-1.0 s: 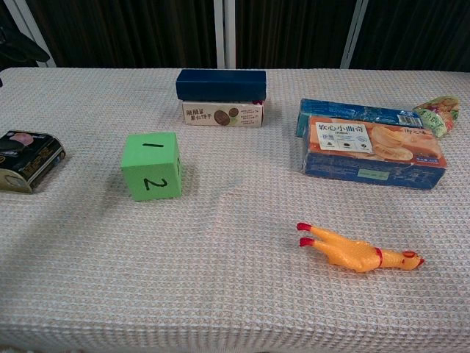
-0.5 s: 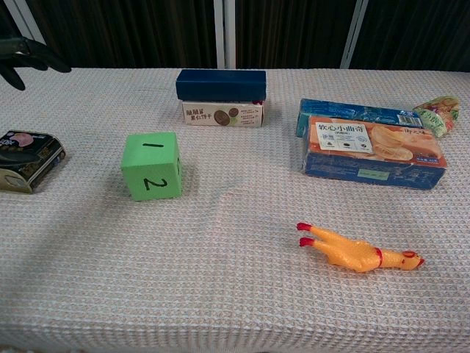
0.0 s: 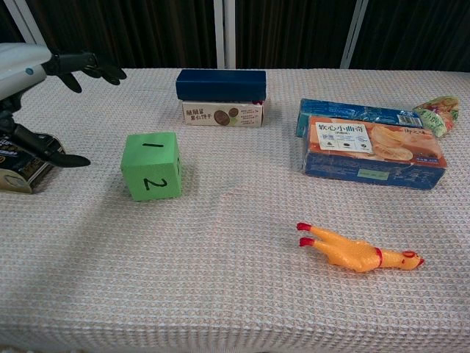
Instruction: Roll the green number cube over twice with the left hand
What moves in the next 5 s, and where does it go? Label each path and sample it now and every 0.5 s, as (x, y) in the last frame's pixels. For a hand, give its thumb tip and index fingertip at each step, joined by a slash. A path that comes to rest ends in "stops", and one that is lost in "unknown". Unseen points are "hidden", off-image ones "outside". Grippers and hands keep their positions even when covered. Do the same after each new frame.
green number cube: (152, 166) (152, 166) (152, 166) (151, 163) (175, 146) (183, 148) (163, 164) (147, 163) stops
left robot hand: (90, 162)/(126, 76) (170, 182)/(184, 111) (171, 176)/(187, 107) (166, 169)/(183, 113) (182, 150)/(198, 88) (181, 144)/(188, 89) (160, 160)/(169, 104) (142, 159)/(154, 87) (130, 170)/(157, 86) (140, 181)/(181, 104) (152, 172)/(190, 107)

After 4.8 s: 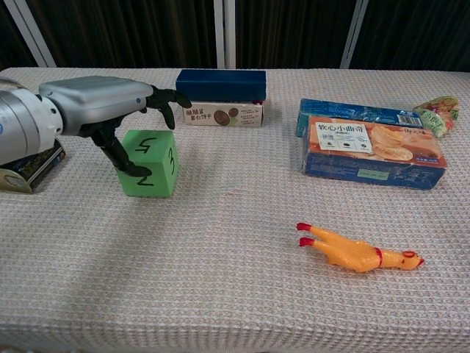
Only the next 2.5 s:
green number cube: (147, 163) (146, 164) (178, 149) (173, 147) (170, 156) (150, 160)
left robot hand: (151, 173)/(190, 106) (153, 170)/(191, 109) (181, 148)/(206, 85) (162, 143)/(169, 84) (157, 154)/(164, 93) (144, 146)/(149, 81)

